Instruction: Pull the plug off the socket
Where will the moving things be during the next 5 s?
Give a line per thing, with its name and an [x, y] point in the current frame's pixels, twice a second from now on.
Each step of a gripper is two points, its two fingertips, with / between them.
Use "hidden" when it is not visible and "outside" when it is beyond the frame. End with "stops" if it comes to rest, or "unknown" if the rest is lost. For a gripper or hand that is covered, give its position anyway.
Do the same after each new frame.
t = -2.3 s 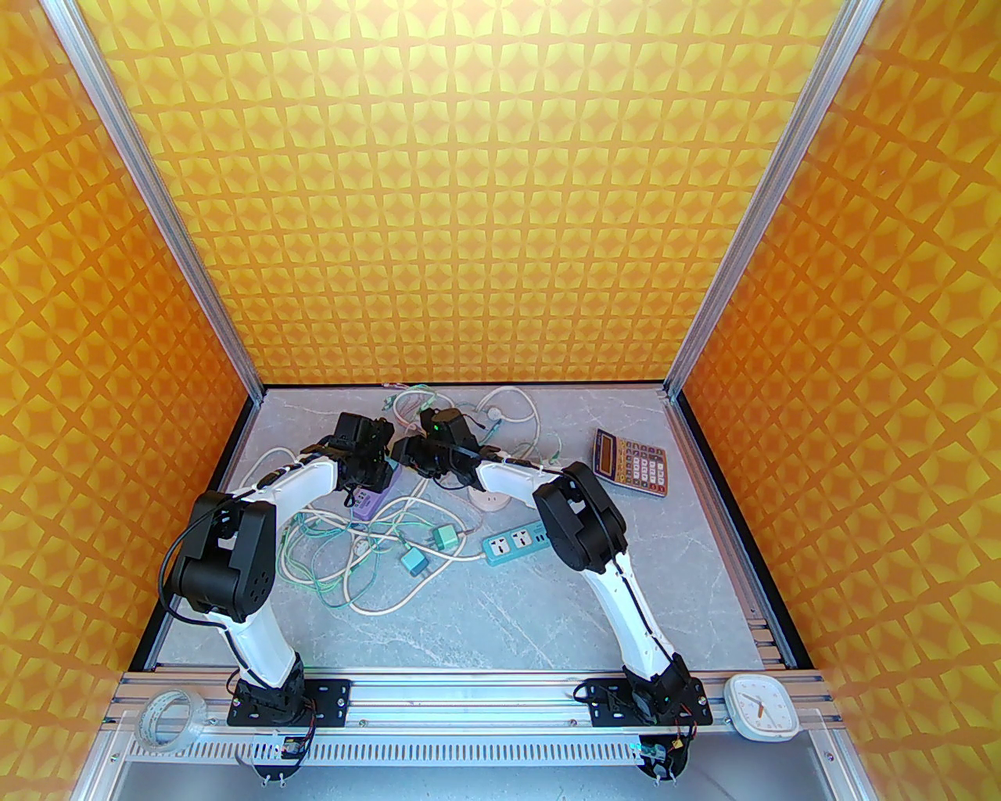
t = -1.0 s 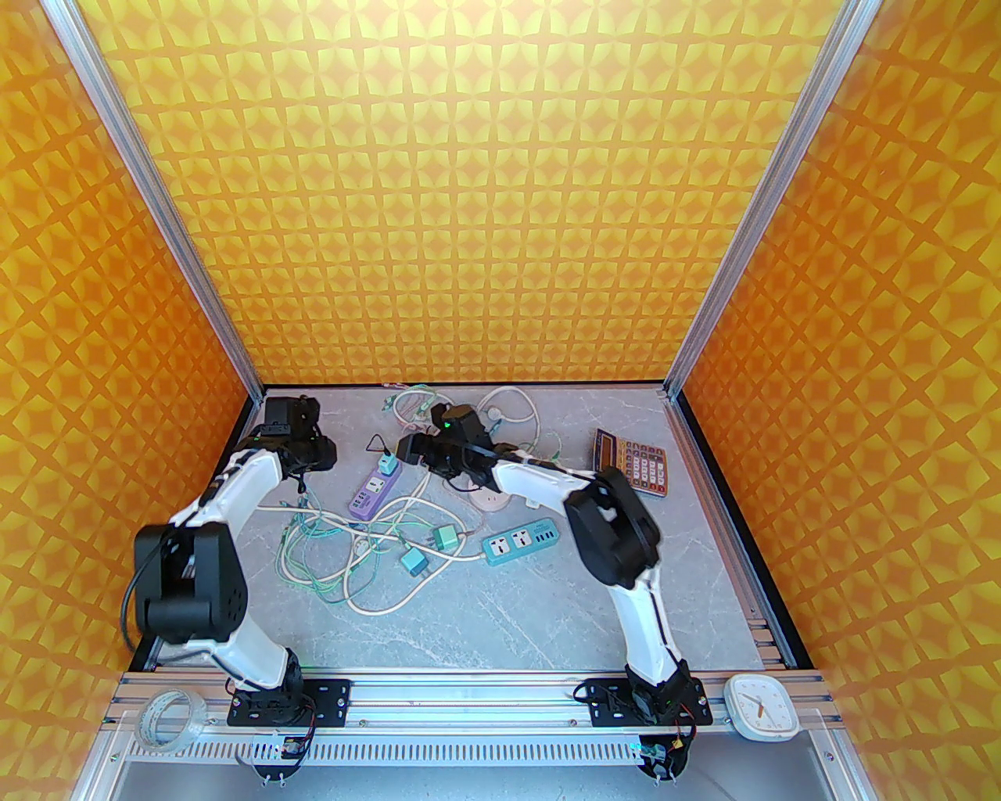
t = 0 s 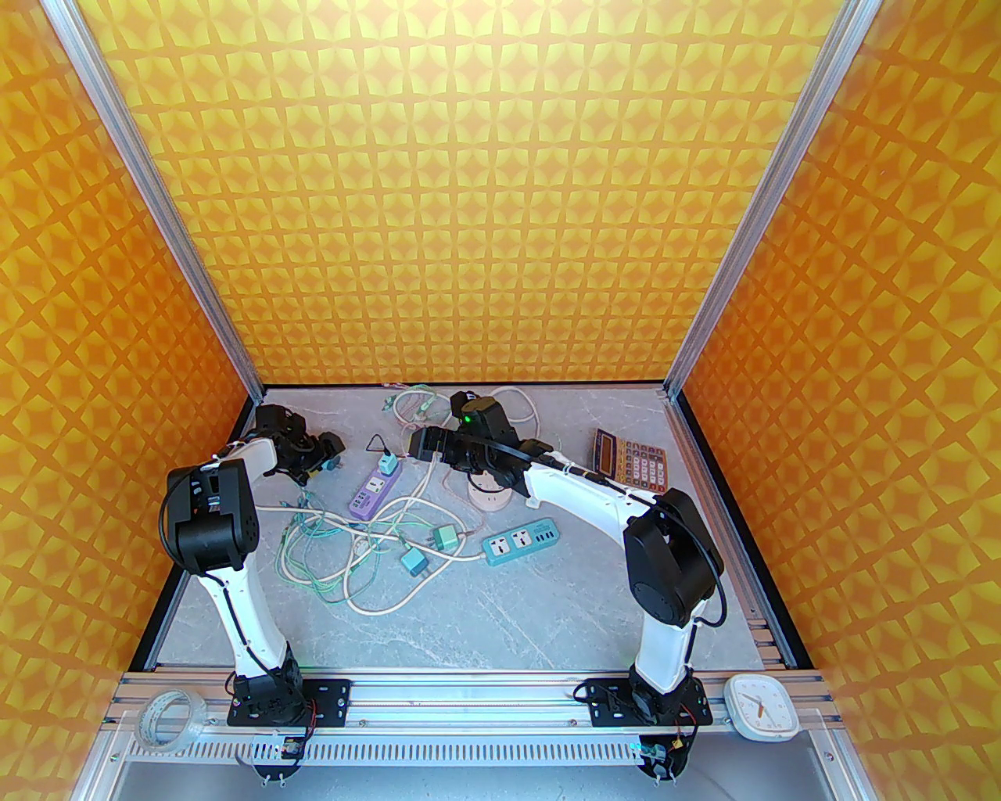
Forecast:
left gripper: [327, 451]/[318, 471] [321, 432]/[313, 458] [371, 457]/[378, 480] [379, 456]/[391, 474] [380, 459]/[395, 471] [377, 457]/[395, 465] [374, 452]/[394, 458] stops
right gripper: [416, 458]/[419, 443] [416, 458]/[419, 443] [416, 460]/[419, 444] [417, 464]/[420, 447] [418, 465]/[421, 447] [419, 469]/[422, 452] [420, 474]/[423, 457] [416, 480]/[420, 463] [395, 485]/[398, 467] [374, 490]/[377, 472] [373, 490]/[376, 472]

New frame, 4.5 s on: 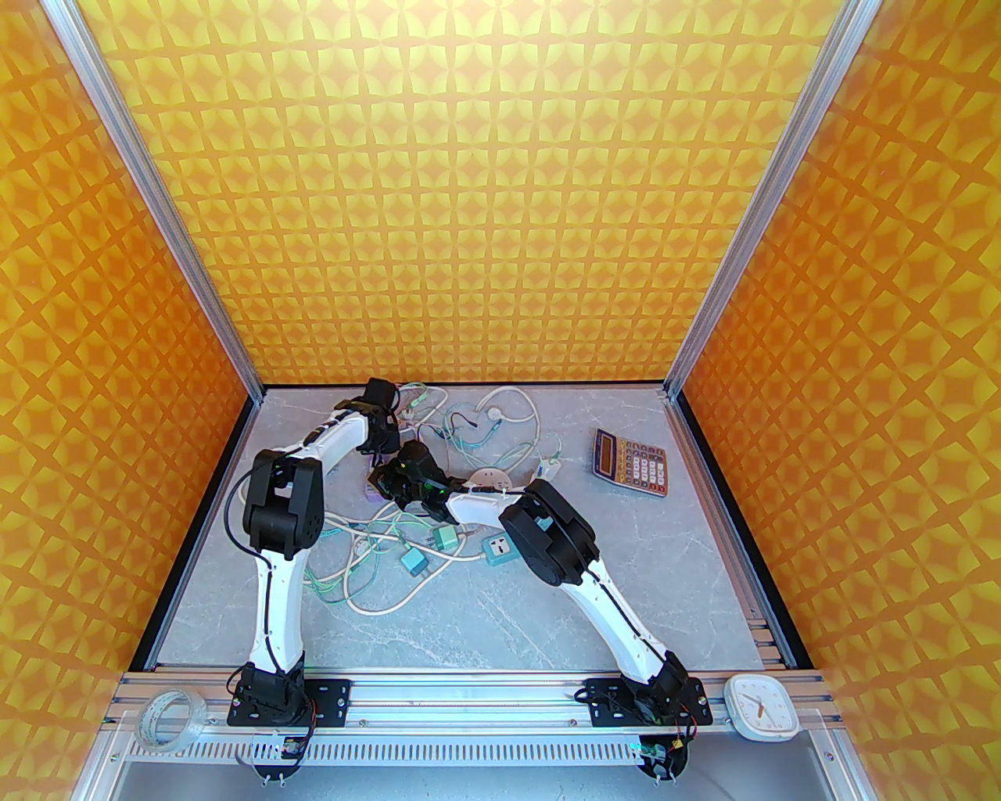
left gripper: [374, 447]/[396, 451] [374, 447]/[396, 451] [375, 447]/[396, 452] [371, 446]/[392, 450] [371, 447]/[392, 451] [369, 445]/[389, 449] [350, 438]/[371, 440] [332, 434]/[352, 431] [335, 442]/[354, 434] [330, 453]/[355, 436] [316, 463]/[345, 440]
right gripper: [374, 490]/[377, 472] [373, 490]/[376, 472] [373, 490]/[376, 471] [372, 490]/[375, 471] [372, 490]/[375, 471] [372, 490]/[375, 471] [370, 489]/[373, 471] [371, 485]/[375, 467] [383, 471]/[387, 453] [402, 464]/[408, 444] [478, 467]/[513, 453]

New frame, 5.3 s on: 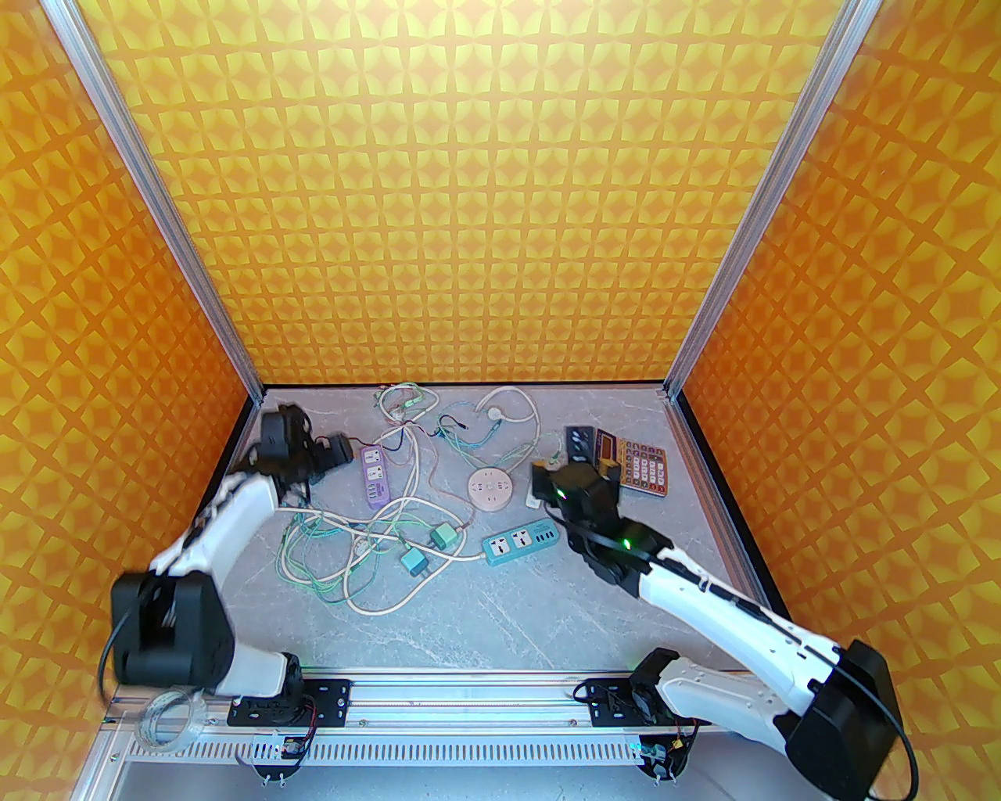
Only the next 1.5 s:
left gripper: [311, 471]/[338, 449] [303, 473]/[336, 460] [296, 476]/[334, 472] [291, 477]/[333, 479]
right gripper: [540, 466]/[612, 466] [556, 469]/[624, 470] [572, 472]/[637, 475] [582, 474]/[644, 477]

